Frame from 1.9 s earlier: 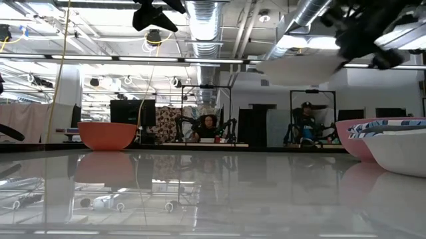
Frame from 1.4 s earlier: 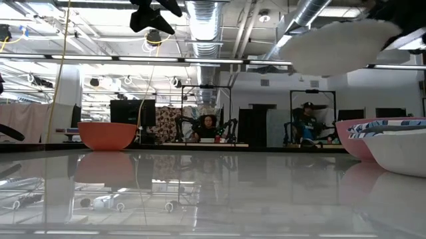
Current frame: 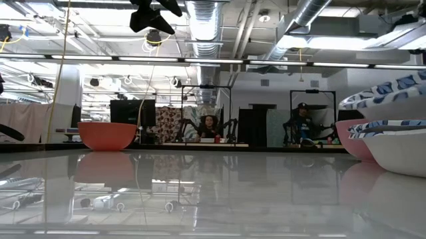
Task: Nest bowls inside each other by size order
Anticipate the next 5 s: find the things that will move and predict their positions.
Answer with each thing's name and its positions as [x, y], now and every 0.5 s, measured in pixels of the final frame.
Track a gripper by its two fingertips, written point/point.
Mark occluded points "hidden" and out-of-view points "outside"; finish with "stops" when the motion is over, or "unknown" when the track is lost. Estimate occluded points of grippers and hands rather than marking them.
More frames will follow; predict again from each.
blue-patterned paper bowl: [397, 101] [399, 107] [399, 115] [399, 120] [399, 130] [399, 138] stops
robot's left gripper: [174, 32]/[181, 16] [174, 32]/[181, 16] [175, 31]/[182, 15] [176, 31]/[182, 15] [175, 31]/[182, 15] [176, 29]/[182, 12] [106, 25]/outside [36, 6]/outside outside outside outside

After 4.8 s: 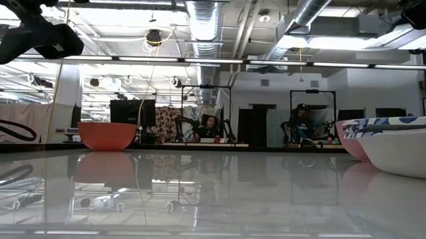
blue-patterned paper bowl: hidden hidden hidden hidden hidden hidden [60, 84] [145, 65] [174, 56] [188, 48] [201, 50]
robot's left gripper: outside outside outside outside outside outside [59, 92]/[59, 92] [129, 73]/[129, 73] [149, 70]/[149, 70] [156, 61]/[156, 61] [168, 60]/[168, 60]
robot's right gripper: outside outside outside outside outside [416, 56]/outside [405, 57]/outside [347, 50]/[364, 68] [275, 33]/[287, 52] [256, 28]/[264, 45] [253, 24]/[261, 42]

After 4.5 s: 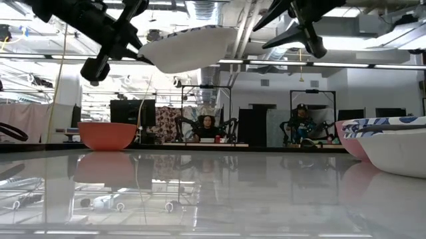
blue-patterned paper bowl: [188, 48] [201, 50] [211, 52] [210, 58] [209, 48] [249, 46] [304, 30] [351, 22] [366, 33] [379, 49] [396, 92]
robot's left gripper: [156, 61]/[156, 61] [168, 60]/[168, 60] [178, 55]/[178, 55] [178, 55]/[178, 55] [177, 58]/[185, 46] [176, 60]/[187, 41] [184, 49]/[193, 29] stops
robot's right gripper: [256, 28]/[264, 45] [253, 24]/[261, 42] [239, 40]/[248, 57] [242, 57]/[243, 58] [244, 56]/[244, 56] [274, 52]/[274, 52] [325, 35]/[326, 35] [387, 30]/[388, 30] outside outside outside

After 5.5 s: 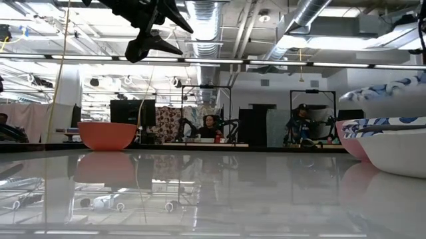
blue-patterned paper bowl: [397, 103] [399, 115] [399, 122] [399, 127] [399, 132] stops

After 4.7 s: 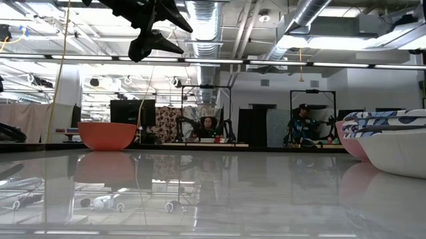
white plastic bowl: hidden [423, 27] [408, 46] [400, 61] [403, 80] [405, 91] [404, 100] [404, 113] [402, 121] stops
robot's right gripper: outside outside outside outside outside outside outside outside outside outside [422, 94]/outside

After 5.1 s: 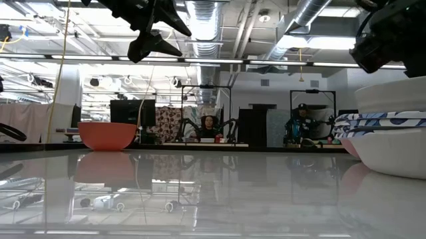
robot's left gripper: [182, 53]/[190, 35] [182, 53]/[190, 35] [182, 53]/[190, 35] [182, 53]/[190, 36] [182, 54]/[190, 37] [179, 58]/[187, 42] stops
robot's right gripper: [423, 91]/outside [386, 96]/[404, 103] [358, 105]/[373, 110] [376, 113]/[392, 113] [378, 115]/[393, 113] [378, 123]/[389, 120] [366, 113]/[376, 111] [367, 120]/[375, 119] [368, 124]/[374, 122] [377, 134]/[383, 133] [386, 138]/[387, 138]

